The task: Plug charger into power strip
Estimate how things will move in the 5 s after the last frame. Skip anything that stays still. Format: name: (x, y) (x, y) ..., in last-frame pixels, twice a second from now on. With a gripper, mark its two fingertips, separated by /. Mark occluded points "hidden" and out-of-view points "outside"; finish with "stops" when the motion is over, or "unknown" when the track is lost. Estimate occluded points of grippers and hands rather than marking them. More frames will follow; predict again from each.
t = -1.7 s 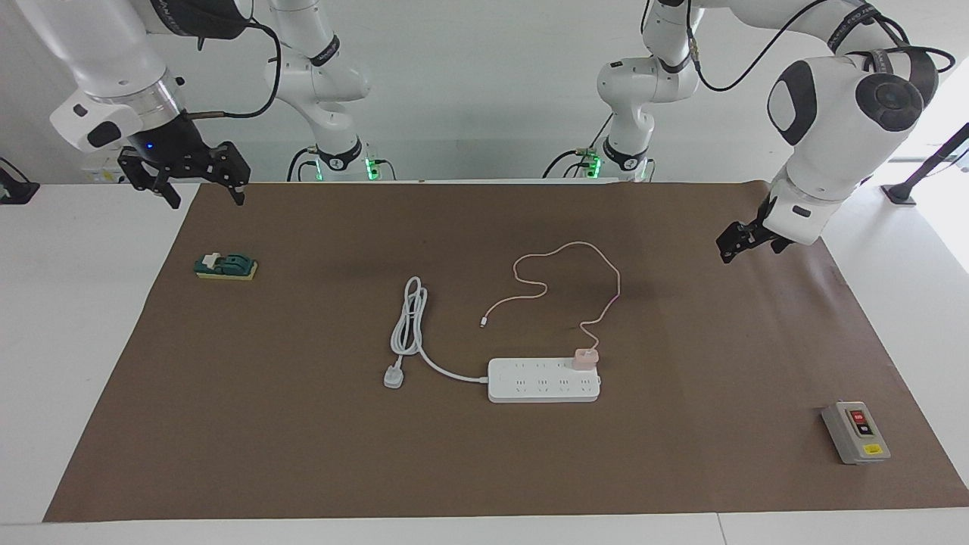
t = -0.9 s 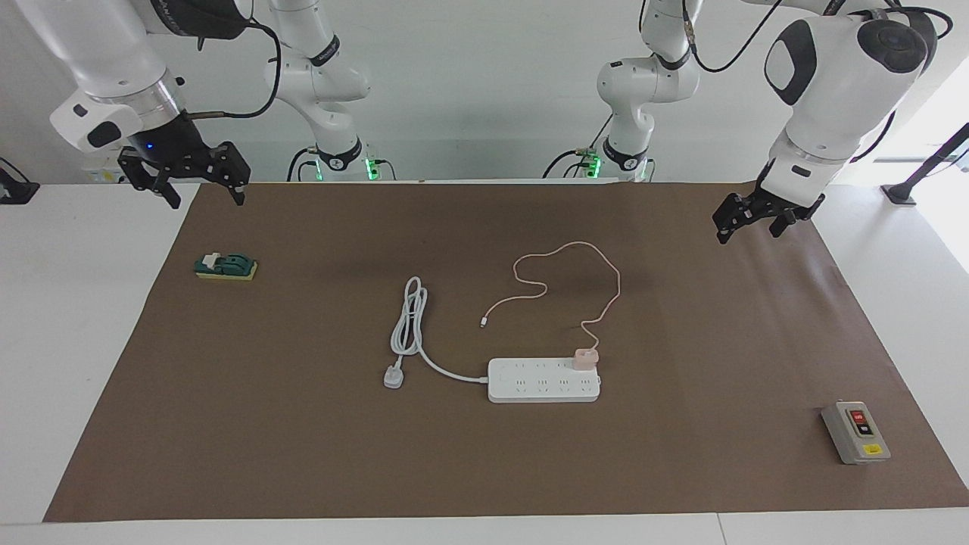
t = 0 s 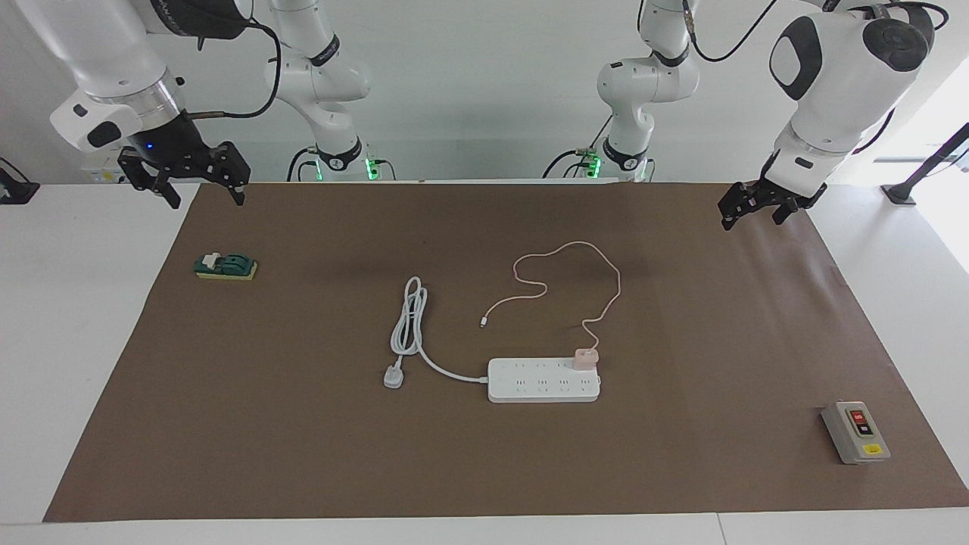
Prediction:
robot's left gripper: (729, 225)/(776, 219) (732, 222)/(780, 216) (730, 222)/(778, 216) (722, 219)/(770, 214) (715, 213)/(763, 211) stops

